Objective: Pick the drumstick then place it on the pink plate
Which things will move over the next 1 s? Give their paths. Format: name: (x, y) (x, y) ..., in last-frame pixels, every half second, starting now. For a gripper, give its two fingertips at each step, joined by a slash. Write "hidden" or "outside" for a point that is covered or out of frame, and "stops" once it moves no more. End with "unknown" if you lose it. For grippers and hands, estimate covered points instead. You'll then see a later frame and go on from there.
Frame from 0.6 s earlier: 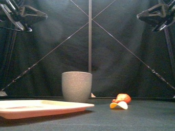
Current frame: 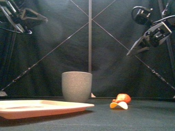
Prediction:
left gripper: (47, 20)/(47, 21) (48, 22)/(47, 24) (47, 24)/(47, 26)
right gripper: (127, 55)/(130, 56) (114, 62)/(116, 63) (126, 80)/(120, 78)

